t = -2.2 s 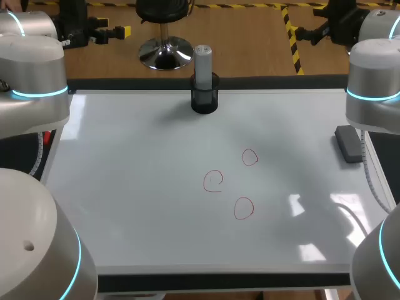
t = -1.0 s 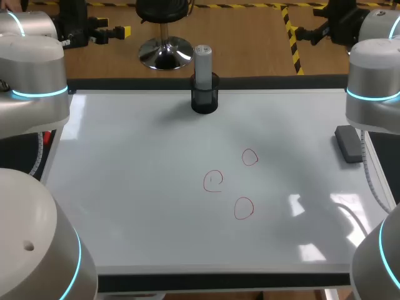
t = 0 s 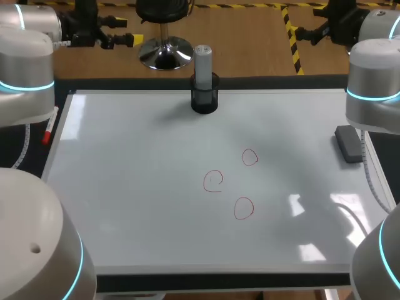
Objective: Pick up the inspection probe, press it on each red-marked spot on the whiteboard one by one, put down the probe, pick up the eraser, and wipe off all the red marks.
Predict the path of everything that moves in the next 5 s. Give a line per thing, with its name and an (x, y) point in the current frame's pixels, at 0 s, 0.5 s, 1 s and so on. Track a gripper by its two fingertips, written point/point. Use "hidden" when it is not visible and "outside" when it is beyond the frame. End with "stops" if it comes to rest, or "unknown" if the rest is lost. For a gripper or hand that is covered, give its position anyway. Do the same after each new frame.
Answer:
robot's left gripper: (127, 23)/(141, 35) (137, 27)/(145, 44) (146, 34)/(148, 52) (160, 39)/(158, 58) (173, 43)/(170, 60) (186, 51)/(182, 67) (198, 53)/(193, 70) (205, 56)/(200, 73) (206, 59)/(201, 76) (210, 64)/(206, 81) (212, 63)/(209, 80)

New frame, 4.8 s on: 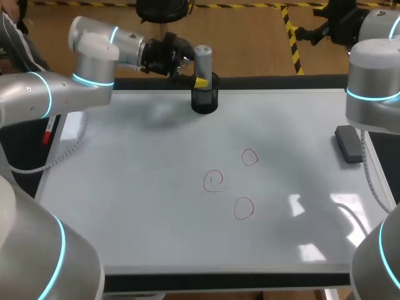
grey cylindrical inspection probe: (203, 75) (203, 75) (203, 74) (203, 73) (203, 73) (203, 73) (206, 71) (208, 66) (207, 61) (205, 56) (204, 51)
robot's left gripper: (212, 63)/(208, 80) (212, 66)/(209, 79) (211, 67)/(209, 77) (211, 65)/(209, 76) (211, 65)/(209, 76) (211, 65)/(209, 76) (215, 63)/(212, 74) (217, 59)/(214, 70) (215, 51)/(212, 63) (214, 47)/(210, 60) (214, 42)/(210, 55)

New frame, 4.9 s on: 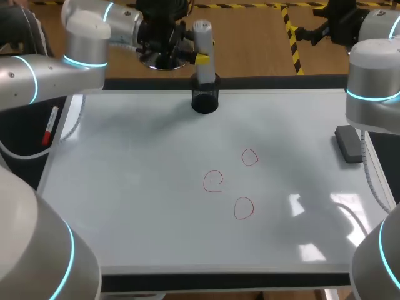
grey cylindrical inspection probe: (204, 52) (203, 45) (201, 44) (200, 45) (199, 48) (199, 51) (199, 51) (199, 52) (201, 61) (201, 81) (200, 99)
robot's left gripper: (214, 44)/(210, 56) (213, 37)/(209, 49) (213, 37)/(209, 50) (209, 36)/(206, 49) (210, 42)/(206, 54) (209, 43)/(206, 55) (209, 43)/(206, 55) (209, 43)/(206, 55) (213, 53)/(209, 65) (214, 74)/(210, 87) (211, 91)/(208, 104)

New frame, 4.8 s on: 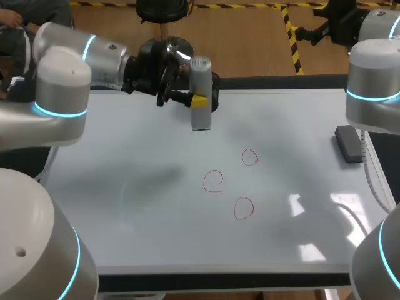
grey cylindrical inspection probe: (201, 93) (200, 108) (199, 124) (202, 135) (206, 142) (209, 149) (211, 154) stops
robot's left gripper: (212, 85)/(209, 99) (211, 101)/(208, 115) (211, 115)/(208, 130) (214, 127)/(211, 142) (218, 133)/(215, 149) (220, 141)/(216, 156) (222, 146)/(219, 161) stops

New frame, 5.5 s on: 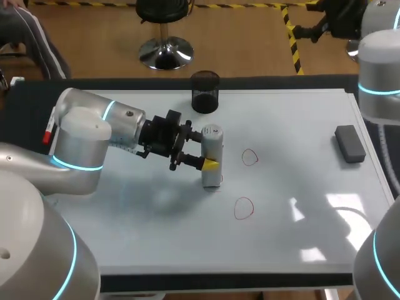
robot's right gripper: (286, 27)/(304, 8) (296, 28)/(310, 5) (306, 20)/(324, 2) (313, 29)/(336, 13) (313, 30)/(337, 14) (313, 29)/(337, 13) (320, 38)/(345, 24) (330, 46)/(359, 34) (346, 63)/(377, 54) (354, 78)/(386, 73) (355, 88)/(389, 85)

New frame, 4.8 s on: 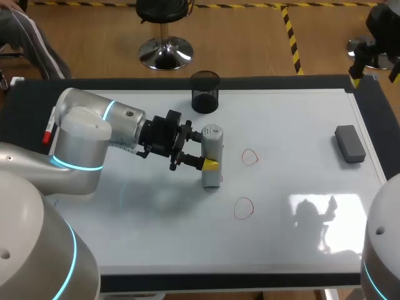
robot's right gripper: (355, 86)/(388, 82) (352, 90)/(387, 87) (353, 89)/(387, 86) (353, 89)/(388, 86) (353, 96)/(388, 95) (352, 109)/(385, 108) (345, 112)/(377, 112) (343, 119)/(374, 118) (342, 127)/(372, 125) (342, 137)/(371, 135) (337, 146)/(365, 143)

